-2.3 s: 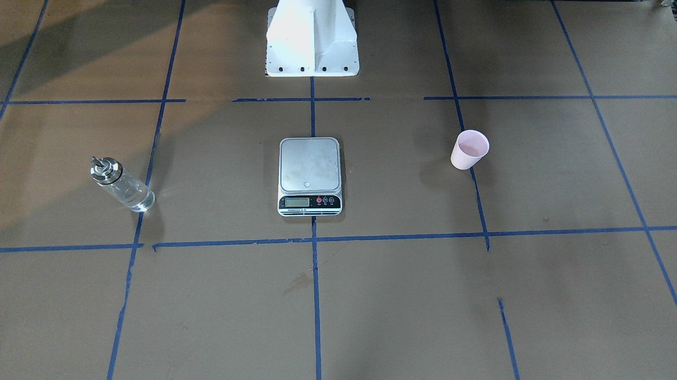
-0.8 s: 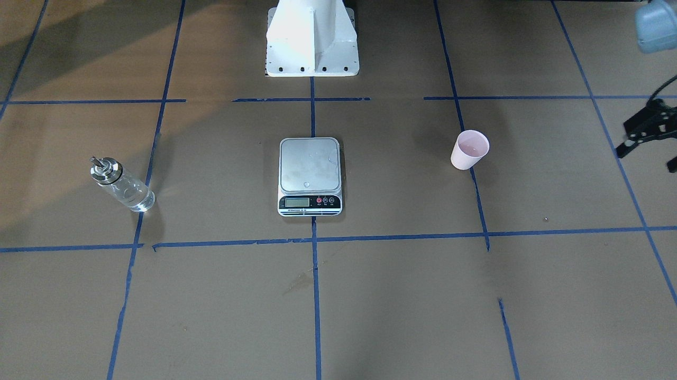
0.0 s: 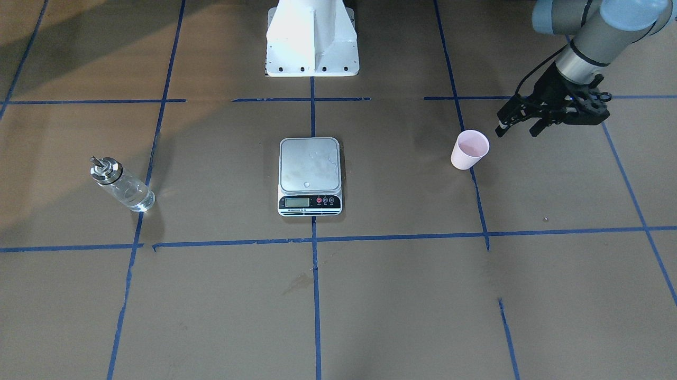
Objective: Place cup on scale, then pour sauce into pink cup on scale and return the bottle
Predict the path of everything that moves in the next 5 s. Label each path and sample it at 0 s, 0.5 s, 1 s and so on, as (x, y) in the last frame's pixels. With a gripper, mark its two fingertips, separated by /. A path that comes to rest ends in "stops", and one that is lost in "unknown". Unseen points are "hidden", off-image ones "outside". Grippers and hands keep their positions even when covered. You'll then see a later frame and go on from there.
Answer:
pink cup: (469, 150) (469, 150) (468, 149) (467, 147) (461, 140) (416, 136) (359, 144) (313, 151) (308, 149) stops
robot's left gripper: (533, 136)/(500, 136) (514, 141)/(482, 142) (507, 145)/(478, 146) (488, 147)/(476, 148) (479, 140)/(478, 140) (435, 135)/(434, 135) (353, 136)/(351, 137) (328, 146)/(327, 147) (322, 142)/(321, 143) (323, 143)/(322, 144) (322, 148)/(320, 148)

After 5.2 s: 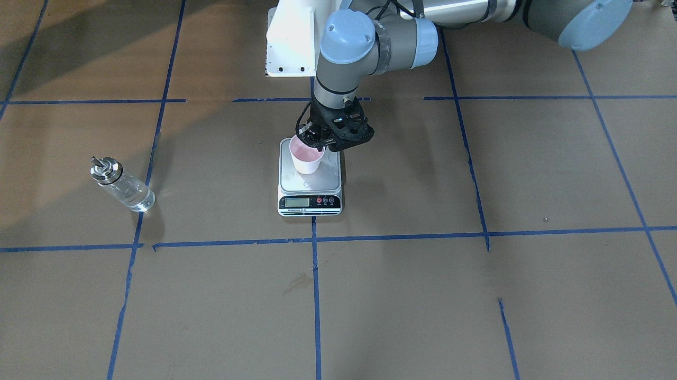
robot's left gripper: (322, 150)/(321, 151) (325, 152)/(320, 153) (338, 147)/(308, 155) (355, 132)/(317, 139) (408, 138)/(365, 143) (488, 148)/(440, 149) (571, 157)/(518, 157) (601, 162)/(546, 162) (602, 165)/(547, 165) stops
robot's right gripper: outside outside outside outside outside (85, 102)/(44, 105) (133, 123)/(92, 124) (141, 150)/(100, 148) (146, 174)/(104, 170) (147, 187)/(105, 181) (150, 193)/(109, 186)

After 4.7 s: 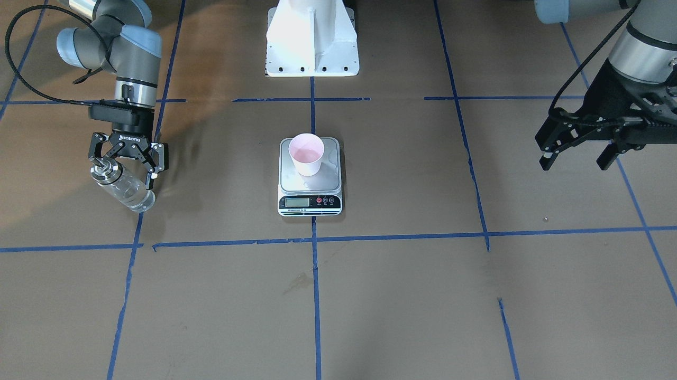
clear glass bottle with metal spout: (124, 186) (134, 180) (145, 174) (158, 168) (182, 162) (206, 156) (223, 152) (226, 150) (229, 150) (233, 151) (238, 151)
robot's left gripper: (600, 168)/(545, 168) (598, 169)/(543, 169) (596, 169)/(542, 169) (614, 169)/(559, 166) outside/(639, 169) outside outside outside stops
robot's right gripper: (148, 189)/(106, 183) (151, 194)/(111, 188) (150, 195)/(118, 192) (178, 177)/(145, 179) (201, 173)/(169, 175) (215, 165)/(197, 158) (219, 165)/(212, 155) (218, 163)/(219, 151) (217, 158)/(225, 146) (224, 160)/(226, 147) (234, 166)/(225, 154)

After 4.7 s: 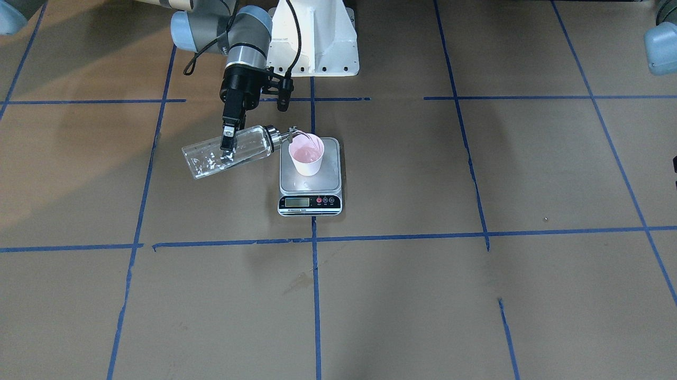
clear glass bottle with metal spout: (234, 151) (240, 152) (236, 152) (207, 153) (178, 154) (149, 161) (137, 166) (128, 170) stops
robot's right gripper: (228, 163)/(226, 150) (238, 166)/(225, 156) (250, 164)/(229, 158) (228, 165)/(199, 162) (195, 165)/(162, 166) (171, 172)/(140, 173) (147, 179)/(117, 178) (146, 181)/(117, 179) (141, 183)/(112, 181) (140, 185)/(112, 183) (146, 184)/(113, 182)

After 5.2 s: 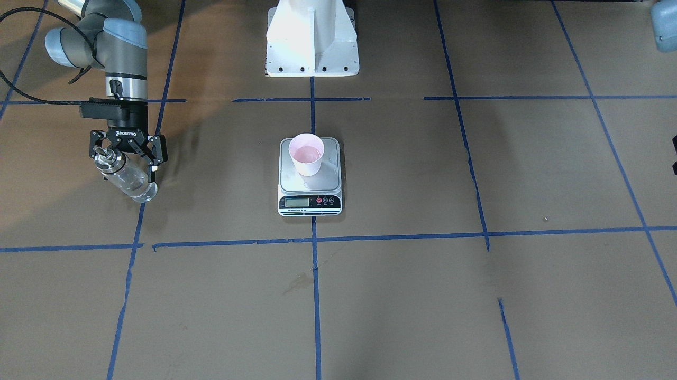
robot's right gripper: (150, 182)/(110, 179) (153, 174)/(114, 172) (146, 146)/(106, 142) (130, 114)/(87, 108) (66, 104)/(17, 107) outside outside outside stops

